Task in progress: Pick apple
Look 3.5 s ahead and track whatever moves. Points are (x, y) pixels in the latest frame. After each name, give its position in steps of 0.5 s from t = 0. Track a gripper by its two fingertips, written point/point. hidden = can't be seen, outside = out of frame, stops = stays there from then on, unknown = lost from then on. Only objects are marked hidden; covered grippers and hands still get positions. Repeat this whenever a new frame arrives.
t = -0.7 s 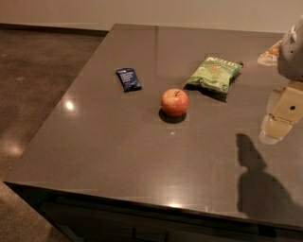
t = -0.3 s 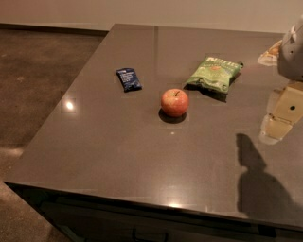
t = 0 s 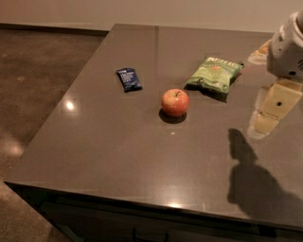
red apple: (175, 103) (175, 103) (175, 103) (175, 103) (175, 103) (174, 103) (174, 98) (174, 91)
robot gripper: (255, 135)/(250, 60) (220, 127)/(222, 62) (196, 124)/(202, 67) (181, 124)/(190, 74) (173, 128)/(182, 82) (170, 122)/(176, 89) (169, 114)/(174, 85) (170, 105)/(174, 77)

